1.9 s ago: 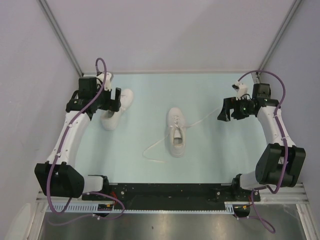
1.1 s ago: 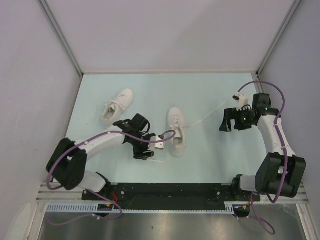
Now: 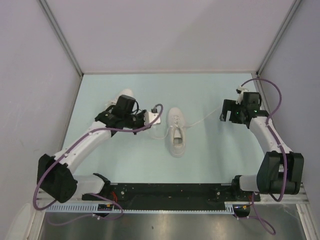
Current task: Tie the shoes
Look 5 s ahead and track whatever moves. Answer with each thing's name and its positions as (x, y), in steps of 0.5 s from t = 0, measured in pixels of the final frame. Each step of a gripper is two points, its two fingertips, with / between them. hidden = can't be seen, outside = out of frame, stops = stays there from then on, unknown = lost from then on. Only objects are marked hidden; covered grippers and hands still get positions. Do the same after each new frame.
white shoelace: (180, 125) (180, 124) (179, 123) (178, 122) (171, 120) (162, 127) (158, 132) (159, 133) (159, 124) stops
robot's left gripper: (151, 128)/(151, 128) (150, 113)/(150, 113) (152, 112)/(152, 112) (151, 109)/(151, 109) (149, 112)/(149, 112) (144, 135)/(144, 135) (144, 145)/(144, 145) (149, 133)/(149, 133) (155, 92)/(155, 92) (155, 97)/(155, 97) (153, 99)/(153, 99)
robot's right gripper: (221, 118)/(237, 120) (214, 107)/(226, 110) (210, 108)/(220, 110) (211, 107)/(211, 107) (174, 83)/(174, 83) (136, 112)/(136, 112) (132, 125)/(134, 123) (153, 107)/(157, 103) (171, 113)/(175, 106) (148, 136)/(148, 127) (133, 135)/(135, 129)

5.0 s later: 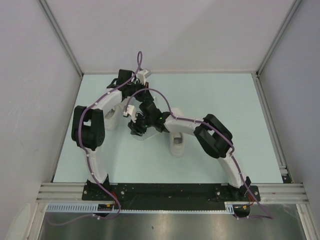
white shoelace: (158, 124) (158, 124) (158, 124) (160, 122) (166, 123) (170, 131) (166, 134) stops
robot's left gripper: (153, 99)/(153, 99) (153, 100)/(153, 100) (153, 100)/(153, 100) (153, 99)/(153, 99) (150, 111)/(150, 111) (146, 151)/(146, 151) (153, 118)/(155, 123) (164, 114)/(166, 116) (169, 118)/(171, 121) (172, 121)/(172, 121) (173, 116)/(173, 116)
robot's right gripper: (132, 133)/(133, 128) (129, 133)/(131, 128) (131, 139)/(134, 134) (137, 135)/(137, 135) (162, 110)/(162, 110) (187, 127)/(187, 127) (187, 125)/(187, 125) (184, 122)/(184, 122) (184, 123)/(184, 123) (184, 125)/(184, 125) (181, 126)/(181, 126)

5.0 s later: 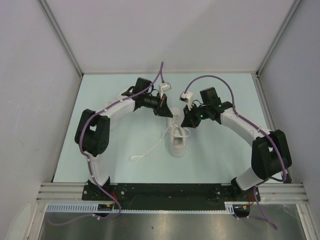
robot's left gripper: (173, 116)/(173, 116) (174, 117)/(174, 117) (175, 123)/(175, 123) (167, 121)/(169, 125) (164, 109)/(169, 112) (168, 116)/(172, 118) (171, 122)/(172, 123) (173, 117)/(173, 117) (173, 115)/(173, 115) (173, 124)/(173, 124) (171, 129)/(173, 132)
robot's right gripper: (181, 126)/(181, 126) (176, 121)/(176, 121) (178, 123)/(178, 123) (177, 124)/(177, 124) (176, 123)/(176, 123) (179, 125)/(179, 125) (178, 126)/(178, 126) (179, 128)/(179, 128) (177, 121)/(177, 121) stops

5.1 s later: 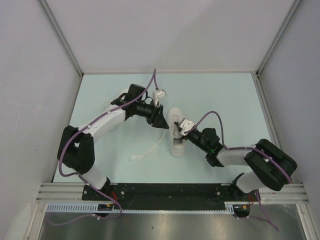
white shoelace: (165, 134) (165, 134) (165, 134) (165, 134) (164, 133) (163, 133) (163, 134) (163, 134) (163, 130) (164, 123) (174, 123)
robot's left gripper: (166, 124)/(169, 127) (163, 116)/(167, 118) (170, 117)/(173, 117) (173, 117)/(173, 117) (172, 107)/(172, 107) (168, 107)/(168, 107) (167, 112)/(167, 112) (166, 113)/(166, 113) (165, 114)/(165, 114) (164, 105)/(164, 105) (155, 96)/(155, 96)
robot's right gripper: (174, 122)/(174, 122) (173, 122)/(173, 122) (172, 122)/(172, 122) (172, 124)/(174, 122) (171, 133)/(174, 124) (159, 156)/(159, 154) (140, 161)/(140, 158) (134, 164)/(133, 158) (136, 161)/(136, 161) (161, 118)/(161, 118) (198, 118)/(198, 118)

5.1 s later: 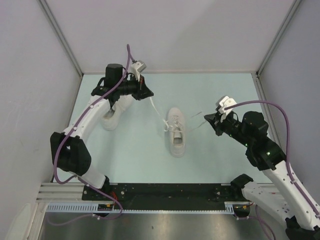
white shoelace: (175, 123) (180, 121) (182, 120) (179, 119) (175, 116) (171, 121) (167, 124) (164, 125) (163, 127) (165, 130) (169, 134)
robot's left gripper: (153, 94)/(153, 94) (153, 90)/(153, 90) (148, 88)/(148, 88) (145, 76)/(145, 76) (135, 64)/(135, 64) (116, 91)/(116, 91) (98, 106)/(98, 106) (96, 118)/(96, 118) (99, 132)/(99, 132) (102, 138)/(102, 138) (97, 100)/(111, 108)
robot's right gripper: (204, 116)/(204, 116) (232, 112)/(232, 112) (240, 124)/(240, 124) (239, 129)/(239, 129) (235, 133)/(235, 133) (236, 138)/(236, 138) (240, 133)/(240, 133) (236, 135)/(236, 135) (232, 133)/(232, 133) (226, 129)/(227, 128) (224, 115)/(239, 105)

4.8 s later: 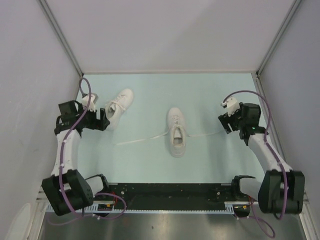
white shoelace: (169, 134) (169, 134) (169, 134) (169, 134) (169, 134) (169, 134) (172, 133) (181, 129) (181, 128) stops
robot's left gripper: (96, 119)/(109, 122) (128, 103)/(135, 119) (153, 136)/(153, 141) (154, 136)/(154, 140) (158, 135)/(157, 139) (160, 137)/(160, 137) (159, 131)/(159, 131) (172, 118)/(172, 118) (175, 114)/(175, 114) (175, 114)/(175, 114) (174, 117)/(174, 117)
robot's right gripper: (224, 124)/(236, 116) (214, 122)/(226, 110) (208, 135)/(217, 125) (210, 135)/(220, 126) (213, 135)/(223, 127) (213, 135)/(223, 127) (213, 135)/(222, 128) (212, 135)/(219, 129) (212, 136)/(216, 130) (214, 132)/(214, 131) (208, 111)/(208, 111)

